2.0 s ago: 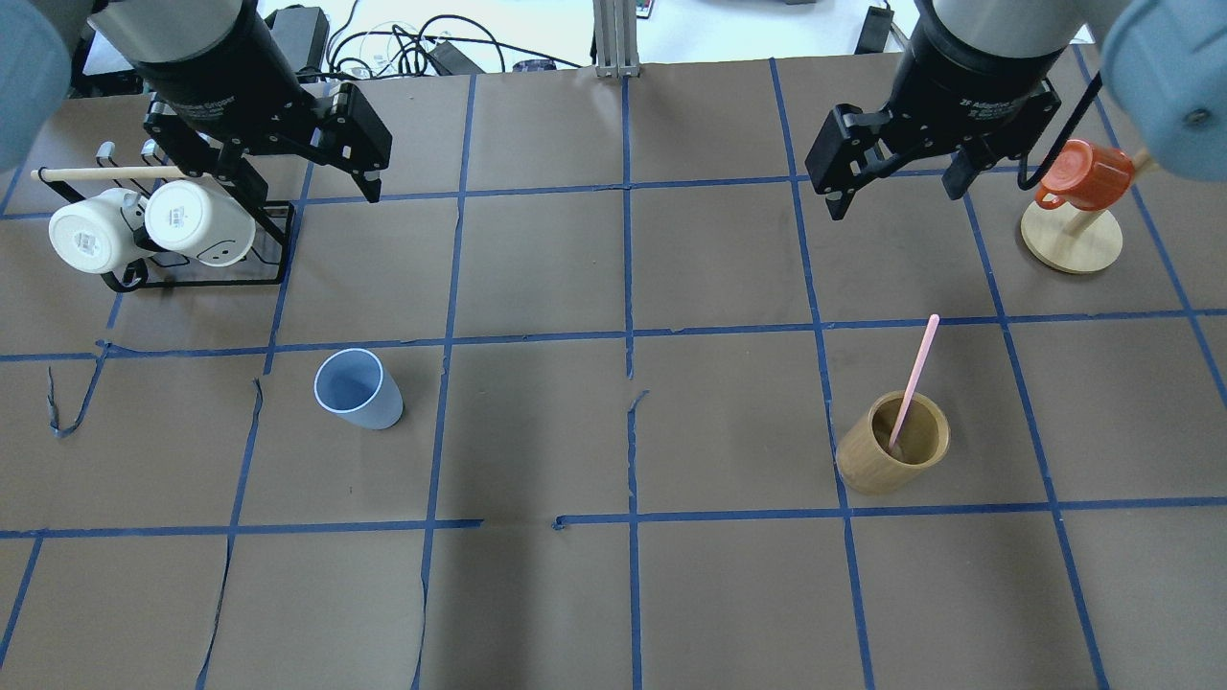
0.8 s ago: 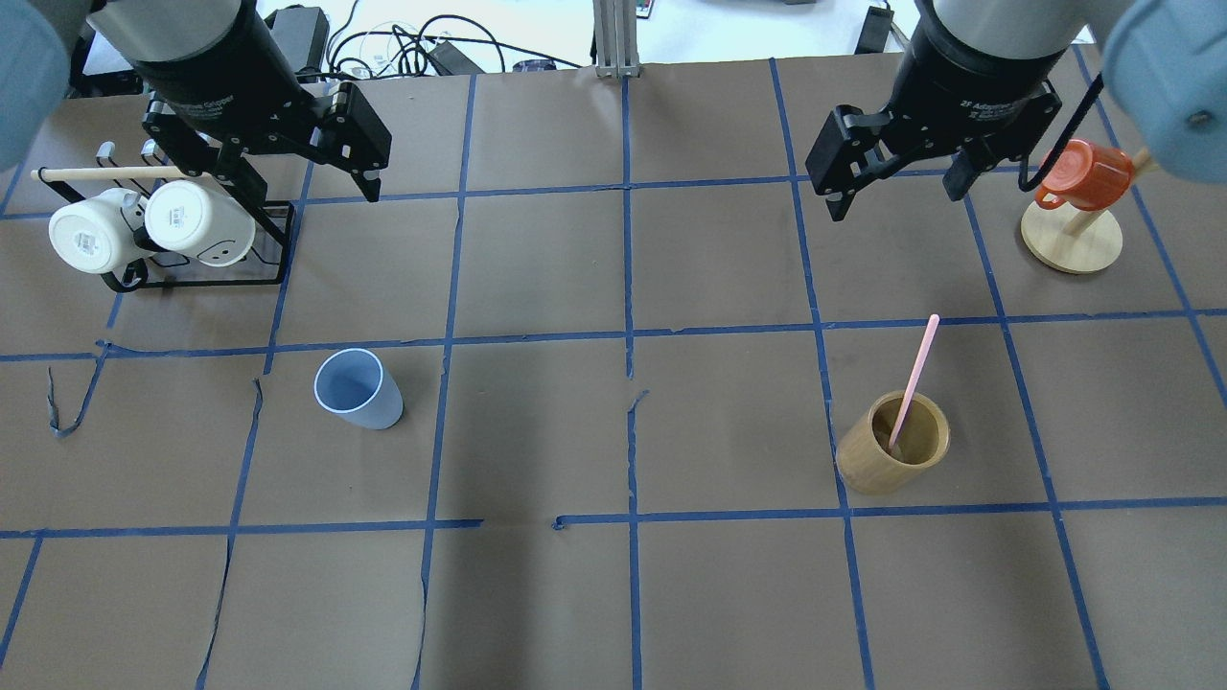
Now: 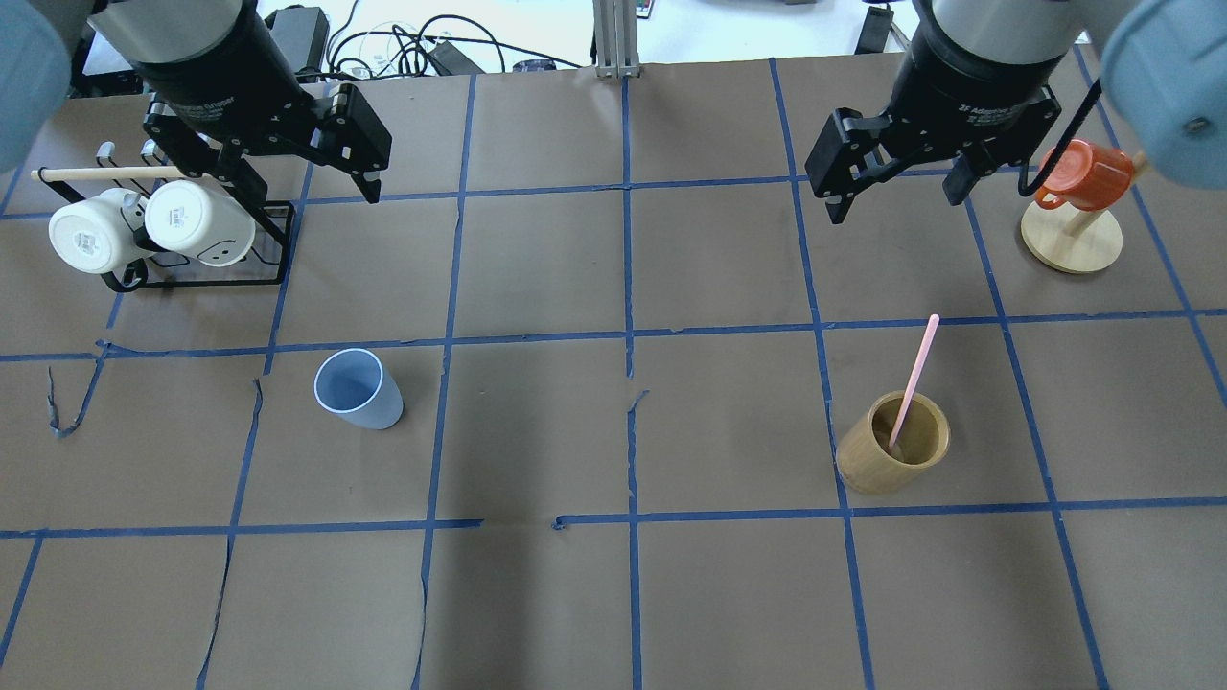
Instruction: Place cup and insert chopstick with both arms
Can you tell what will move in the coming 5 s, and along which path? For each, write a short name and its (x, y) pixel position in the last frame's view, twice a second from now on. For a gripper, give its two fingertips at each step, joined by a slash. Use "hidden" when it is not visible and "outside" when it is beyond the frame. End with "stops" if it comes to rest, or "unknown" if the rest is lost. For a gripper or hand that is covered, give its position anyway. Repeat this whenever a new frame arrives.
light blue cup: (359, 389) (359, 389) (359, 389) (359, 389) (359, 389) (359, 389) (359, 389) (359, 376) (401, 339) (484, 284) (570, 237)
robot's left gripper: (268, 199)/(372, 194) (268, 200)/(372, 195) (269, 199)/(373, 194) (277, 215)/(378, 209) (304, 304)/(392, 298) (342, 376)/(417, 372) (361, 386)/(420, 384) (389, 381)/(393, 380) (407, 329)/(412, 329) (517, 284)/(521, 284) (599, 227)/(603, 228)
robot's right gripper: (838, 213)/(945, 196) (837, 212)/(945, 195) (837, 211)/(945, 195) (846, 206)/(954, 194) (908, 231)/(1011, 231) (912, 287)/(1007, 291) (901, 334)/(991, 334) (905, 341)/(970, 341) (895, 335)/(952, 337) (903, 339)/(944, 339) (909, 340)/(939, 340)

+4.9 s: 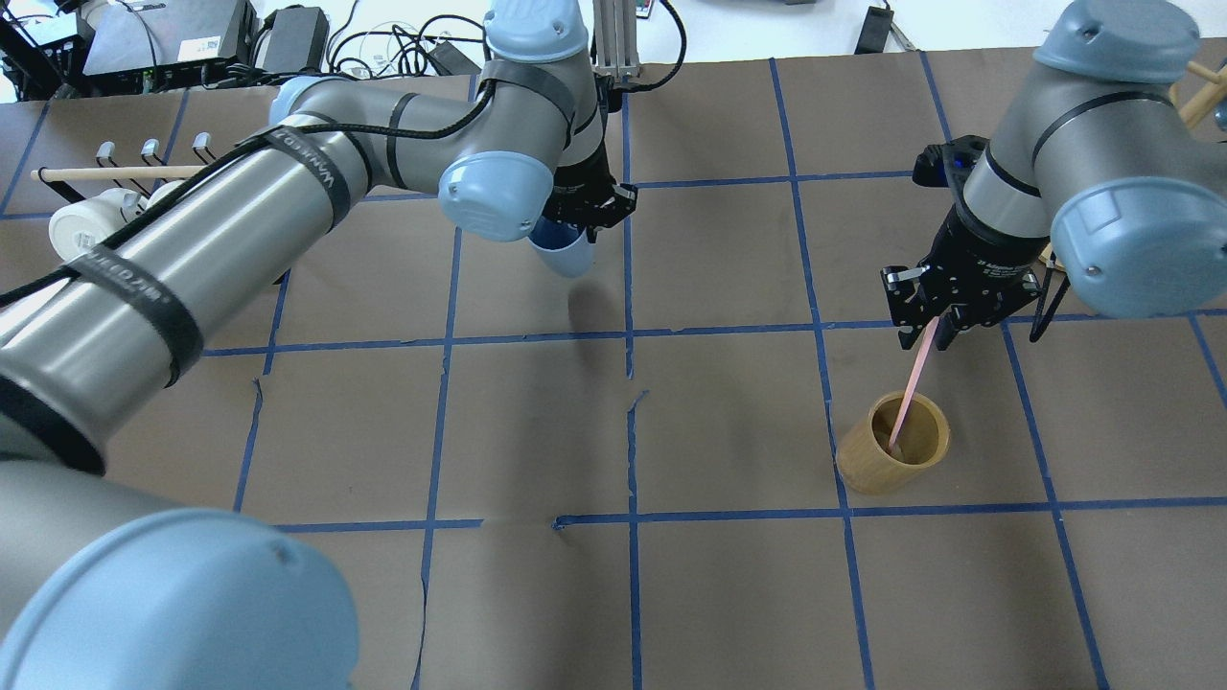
light blue cup: (562, 238) (608, 232) (630, 229) stops
pink chopstick: (909, 393) (907, 397) (908, 393) (915, 336) (878, 251) (769, 147) (669, 111) (642, 134) (652, 171) (649, 186) (645, 194)
robot's left gripper: (586, 234)/(590, 234) (641, 225)/(644, 225) (630, 214)/(667, 219) (544, 173)/(620, 176) (406, 193)/(499, 185) (338, 239)/(438, 225) (294, 208)/(394, 188) (289, 199)/(388, 187) stops
robot's right gripper: (907, 339)/(939, 340) (917, 339)/(935, 339) (922, 331)/(931, 331) (932, 274)/(940, 274) (929, 158)/(940, 158) (785, 56)/(795, 56) (671, 25)/(681, 26) (648, 69)/(657, 69) (660, 117)/(669, 117) (649, 137)/(657, 137) (641, 141)/(660, 141)

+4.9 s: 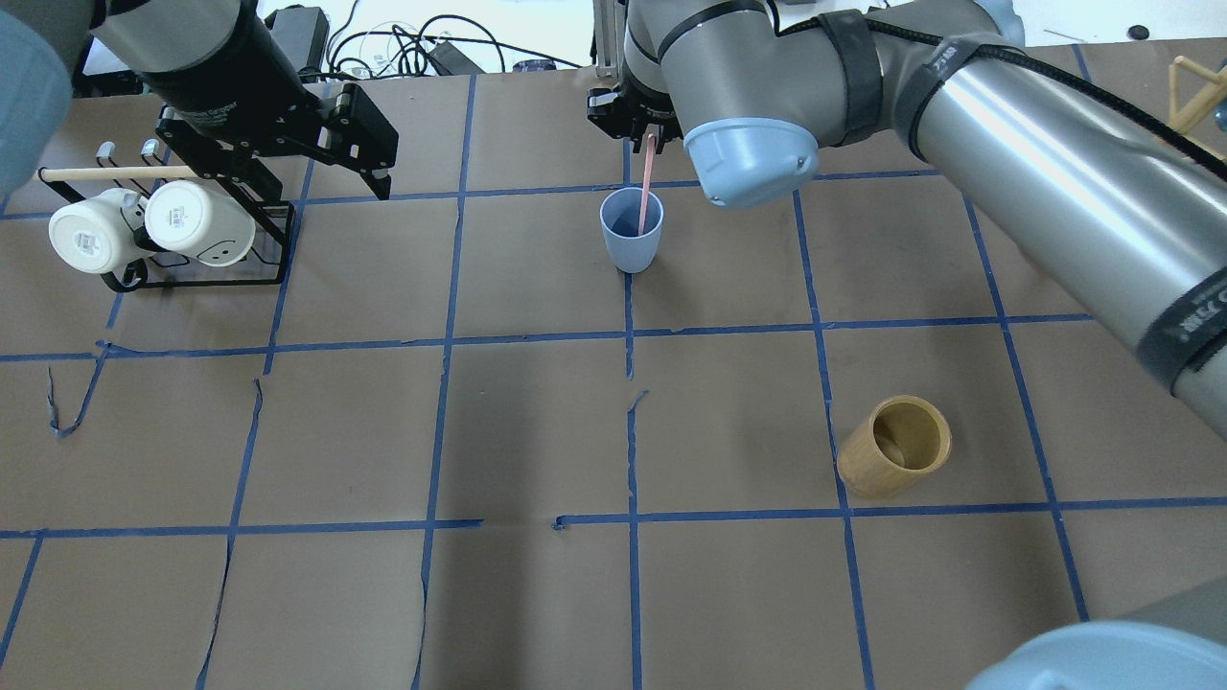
robot's right gripper: (644, 143)/(657, 143) (625, 97)/(694, 98) (758, 62)/(853, 57) (835, 163)/(947, 156) (853, 156)/(964, 142) (844, 136)/(951, 122) (849, 139)/(957, 125) (850, 159)/(958, 145) (850, 171)/(958, 157) stops

